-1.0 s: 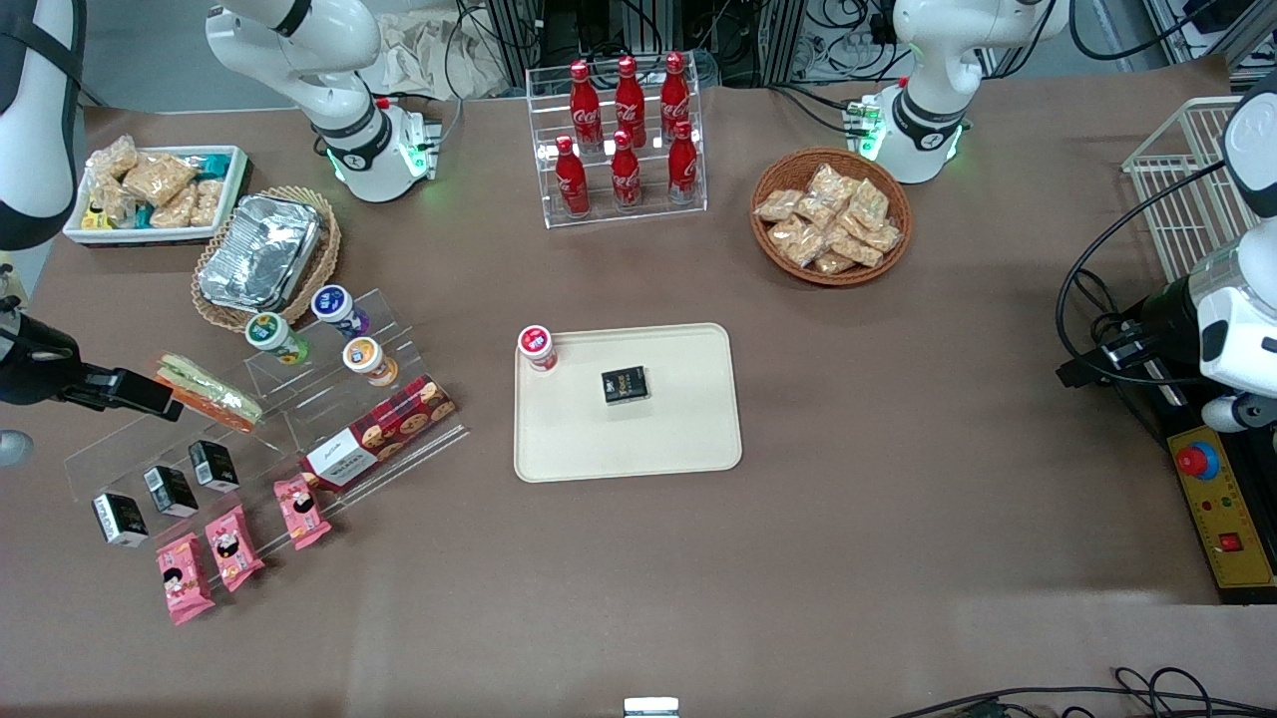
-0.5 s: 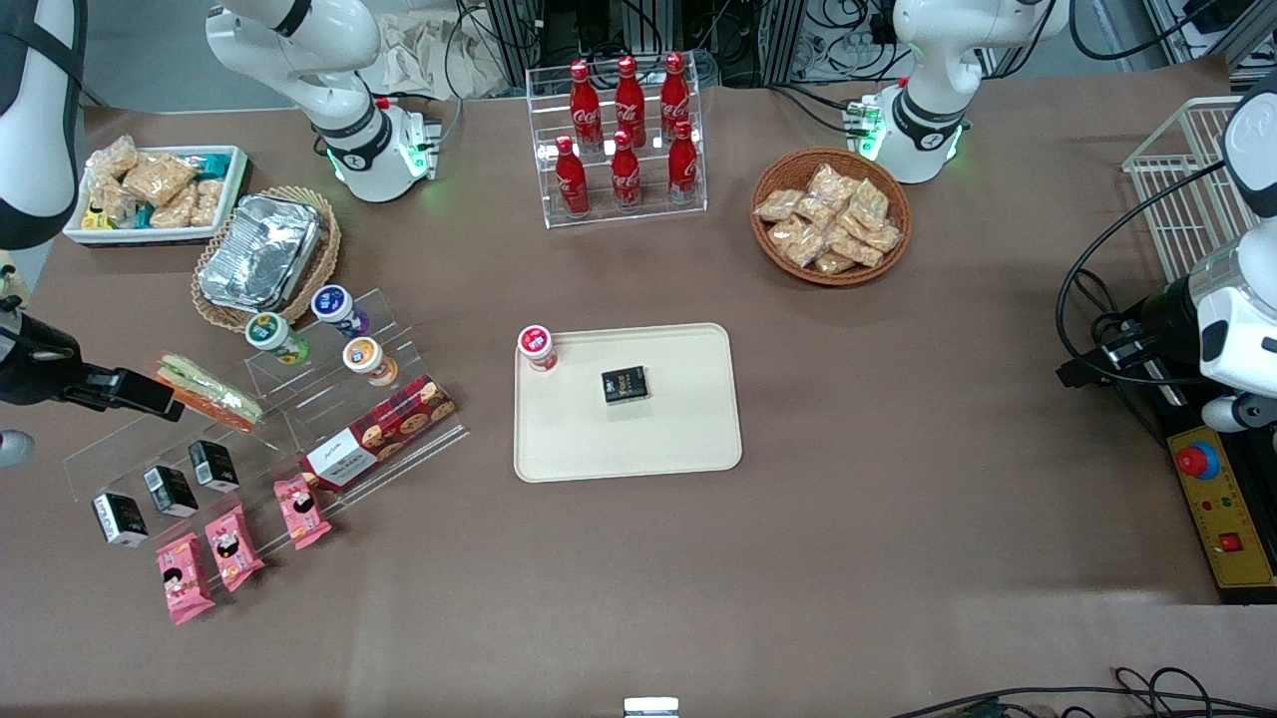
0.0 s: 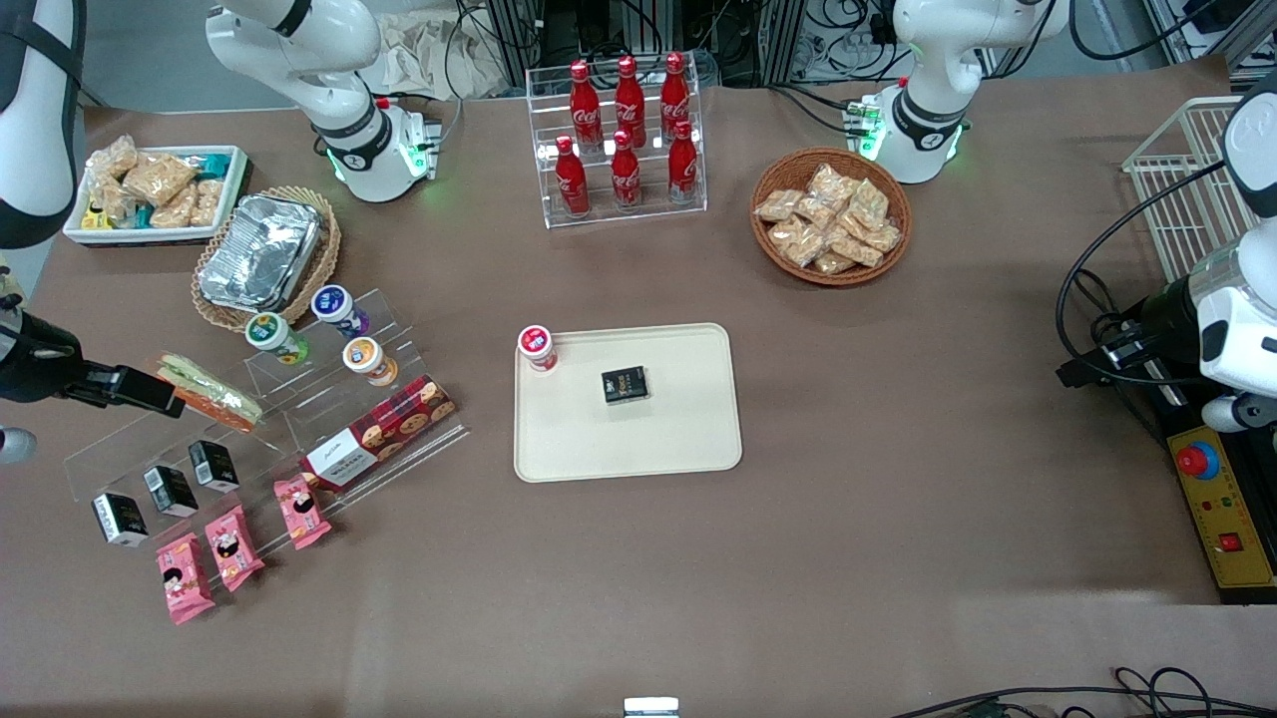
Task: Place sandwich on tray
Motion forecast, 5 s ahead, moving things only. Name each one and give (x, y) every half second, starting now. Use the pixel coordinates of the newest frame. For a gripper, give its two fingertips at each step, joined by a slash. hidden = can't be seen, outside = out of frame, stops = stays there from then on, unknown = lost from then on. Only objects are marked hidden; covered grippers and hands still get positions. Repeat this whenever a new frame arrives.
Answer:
black gripper: (180, 415)/(184, 405) (152, 385)/(158, 373) (124, 365)/(132, 351) (121, 378)/(131, 365) (118, 391)/(130, 379) (137, 393)/(126, 330) (164, 387)/(159, 326) (186, 389)/(184, 333) (187, 409)/(189, 347) (177, 407)/(179, 344) (176, 408)/(178, 346)

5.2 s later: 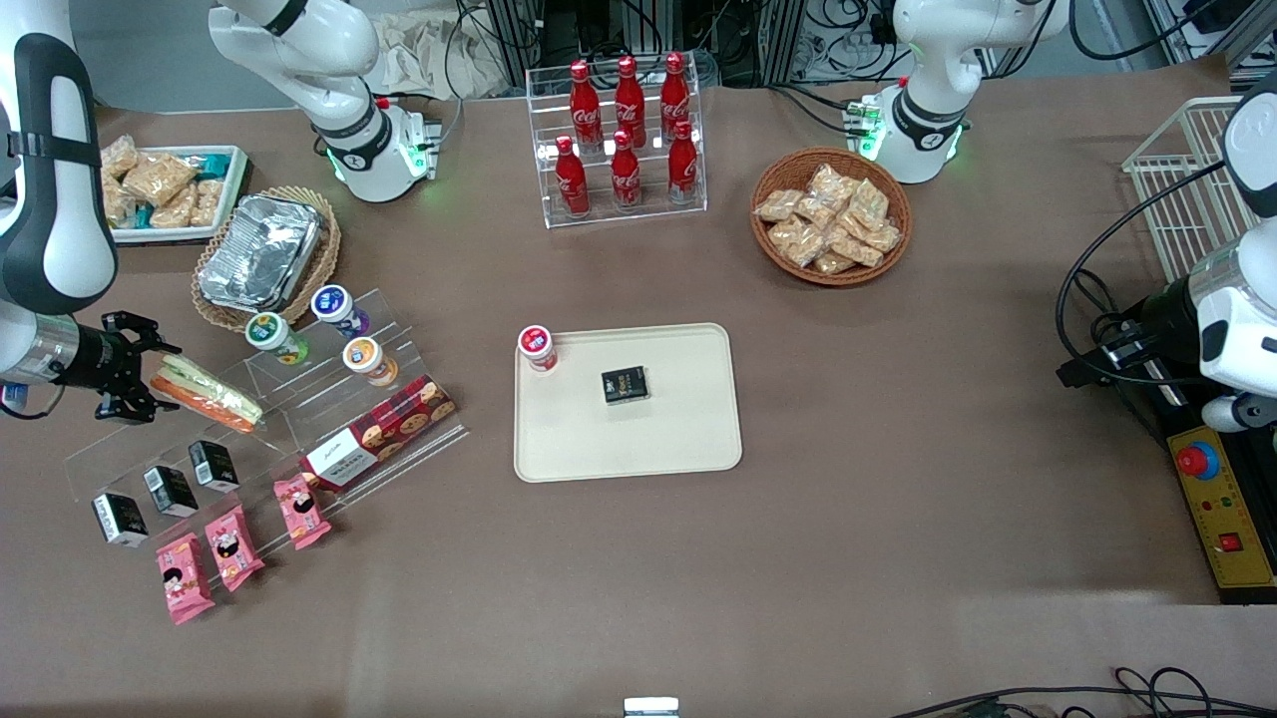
wrapped sandwich: (208, 393) (211, 403) (206, 414) (196, 421) (238, 422) (356, 418) (493, 405) (586, 410) (602, 420) stops
black gripper: (178, 409)/(180, 349) (176, 408)/(178, 370) (171, 410)/(173, 391) (160, 416)/(165, 405) (197, 418)/(204, 407) (316, 414)/(324, 403) (459, 403)/(467, 393) (565, 408)/(573, 396) (602, 418)/(611, 405) (540, 432)/(550, 418) (456, 446)/(466, 432)

